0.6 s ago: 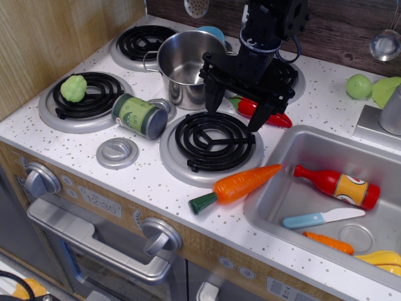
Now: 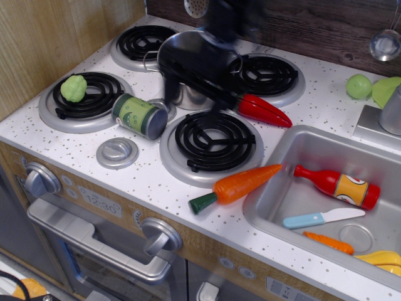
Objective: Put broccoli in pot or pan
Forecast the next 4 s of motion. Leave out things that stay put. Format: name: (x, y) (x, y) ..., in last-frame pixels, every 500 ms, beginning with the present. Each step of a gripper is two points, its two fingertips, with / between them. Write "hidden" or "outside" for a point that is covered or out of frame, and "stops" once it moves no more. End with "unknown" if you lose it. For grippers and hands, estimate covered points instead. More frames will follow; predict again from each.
light green toy broccoli: (74, 88) (74, 88) (74, 88) (69, 87) (70, 86) (104, 62) (157, 22) (175, 57) (185, 78)
black robot gripper: (168, 104)/(211, 121) (114, 93)/(150, 112) (60, 82)/(89, 102) (47, 79)/(72, 100) (58, 82)/(78, 100) (95, 61)/(112, 76) (148, 23)/(167, 39) (156, 35)/(181, 54) (160, 43)/(189, 63)

